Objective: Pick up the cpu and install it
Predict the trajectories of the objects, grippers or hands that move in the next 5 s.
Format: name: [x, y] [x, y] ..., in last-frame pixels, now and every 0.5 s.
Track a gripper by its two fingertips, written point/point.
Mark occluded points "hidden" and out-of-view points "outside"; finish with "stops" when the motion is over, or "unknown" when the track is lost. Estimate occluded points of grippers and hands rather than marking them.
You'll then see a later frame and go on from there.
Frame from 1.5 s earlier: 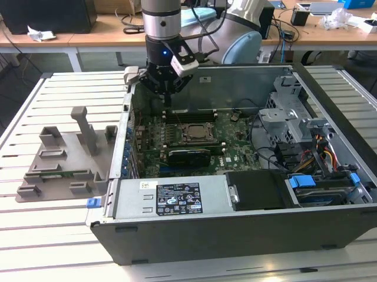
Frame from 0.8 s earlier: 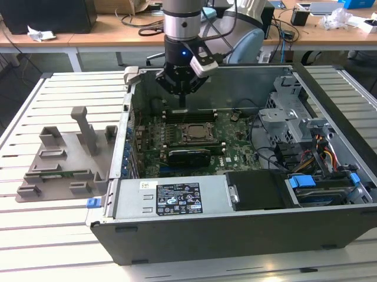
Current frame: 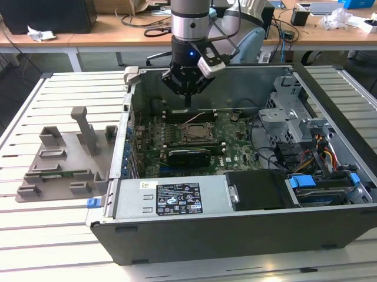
gripper: [191, 106]/[191, 106] [191, 110]/[191, 110] [191, 112]/[190, 112] [191, 114]/[190, 114] [191, 116]/[191, 116] [194, 117]/[194, 117] [197, 117]/[197, 117] [198, 118]/[198, 118] [201, 118]/[201, 118] [204, 120]/[203, 120] [206, 121]/[205, 121]

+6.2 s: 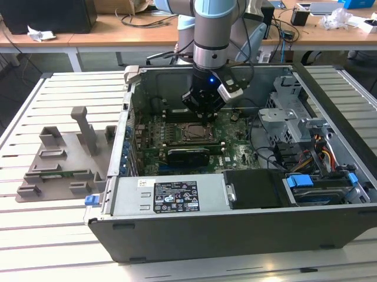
gripper: [206, 124]/[206, 124] [206, 124]/[206, 124] [206, 123]/[206, 123] [207, 122]/[207, 122] [208, 127]/[207, 127] [208, 129]/[208, 129] [209, 124]/[209, 124] [210, 117]/[209, 117] stops

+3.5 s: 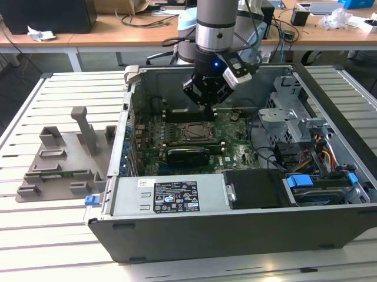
gripper: [210, 117]/[209, 117] [210, 115]/[210, 115] [210, 115]/[210, 115] [210, 115]/[210, 115] [210, 118]/[210, 118] [212, 128]/[211, 128] [210, 130]/[209, 130] [205, 128]/[205, 128] [200, 132]/[200, 132] [193, 139]/[193, 139] [188, 142]/[188, 142]

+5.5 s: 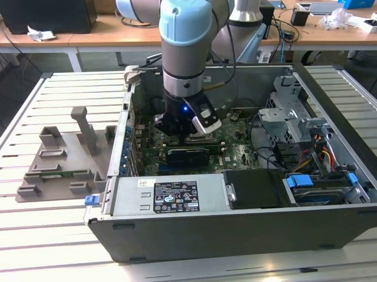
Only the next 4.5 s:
gripper: [184, 143]/[184, 143] [183, 143]/[183, 143] [183, 141]/[182, 141] [182, 140]/[182, 140] [186, 132]/[186, 132] [195, 131]/[195, 131] [202, 131]/[201, 131] [202, 129]/[202, 129] [203, 129]/[202, 129] [203, 122]/[203, 122]

